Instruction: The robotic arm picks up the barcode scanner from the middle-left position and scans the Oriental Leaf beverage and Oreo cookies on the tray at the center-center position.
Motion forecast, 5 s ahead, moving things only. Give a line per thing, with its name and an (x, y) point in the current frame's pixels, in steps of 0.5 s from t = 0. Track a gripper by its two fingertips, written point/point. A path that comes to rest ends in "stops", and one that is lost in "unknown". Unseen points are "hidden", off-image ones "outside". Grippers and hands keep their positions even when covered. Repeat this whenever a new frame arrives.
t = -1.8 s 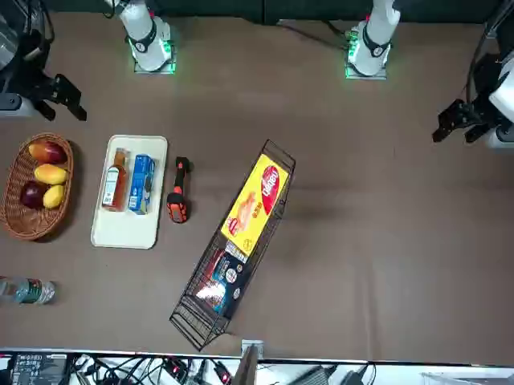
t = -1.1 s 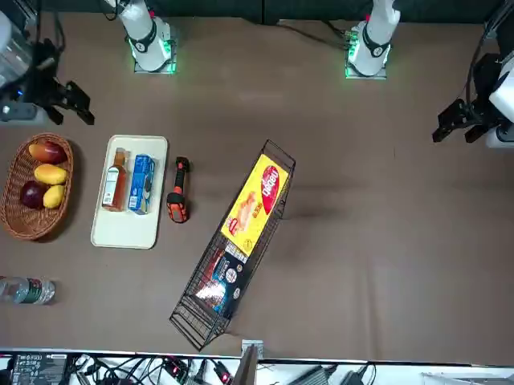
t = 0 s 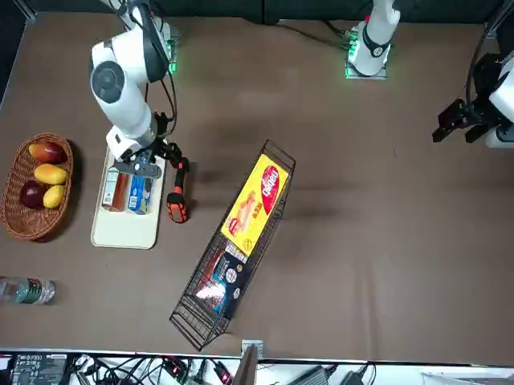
orange and black barcode scanner: (178, 192) (178, 192) (178, 192) (178, 192) (178, 192) (178, 192) (178, 192) (178, 192) (178, 192) (176, 193) (160, 188)
left gripper: (162, 167)/(180, 167) (169, 169)/(186, 169) (173, 172)/(189, 173) (173, 175)/(189, 176) (174, 178)/(189, 179) (174, 180)/(190, 182) (174, 182)/(190, 184) (175, 184)/(190, 186) (175, 185)/(187, 187) (174, 186)/(184, 188) (157, 180)/(168, 182)

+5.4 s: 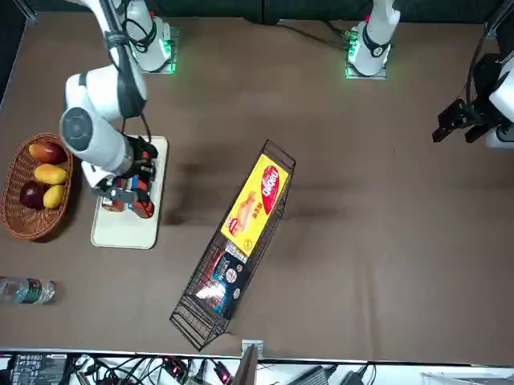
orange and black barcode scanner: (144, 183) (128, 179) (125, 178) (124, 178) (125, 179) (119, 178) (105, 175) (96, 174) stops
left gripper: (141, 175)/(153, 176) (124, 171)/(136, 172) (121, 170)/(133, 171) (120, 170)/(132, 171) (120, 171)/(132, 172) (115, 170)/(127, 171) (101, 168)/(113, 168) (92, 167)/(105, 167) stops

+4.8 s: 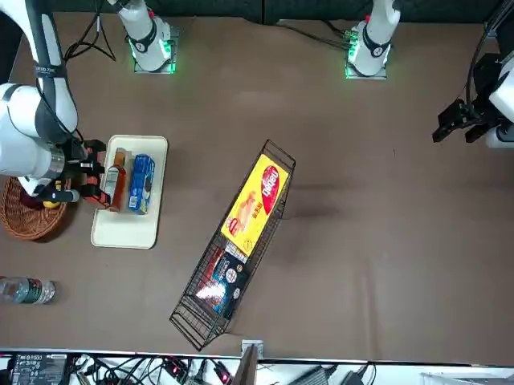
orange and black barcode scanner: (94, 177) (98, 179) (112, 180) (135, 179) (156, 181) (168, 185) (174, 191) (177, 192) (180, 191) (183, 190) (184, 190)
left gripper: (90, 170)/(103, 170) (94, 172)/(107, 172) (108, 172)/(121, 172) (130, 171)/(143, 171) (152, 173)/(164, 174) (164, 176)/(176, 178) (170, 182)/(182, 184) (174, 183)/(185, 185) (177, 183)/(188, 184) (180, 183)/(191, 184) (180, 183)/(192, 184)

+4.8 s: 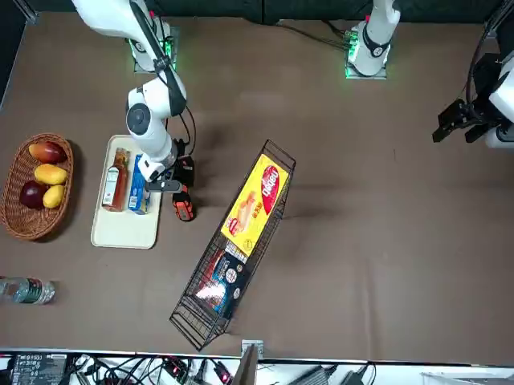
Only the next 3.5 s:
left gripper: (181, 183)/(192, 184) (179, 183)/(194, 184) (178, 181)/(194, 181) (163, 179)/(181, 178) (121, 173)/(144, 172) (73, 156)/(101, 154) (43, 142)/(76, 140) (43, 129)/(76, 128)

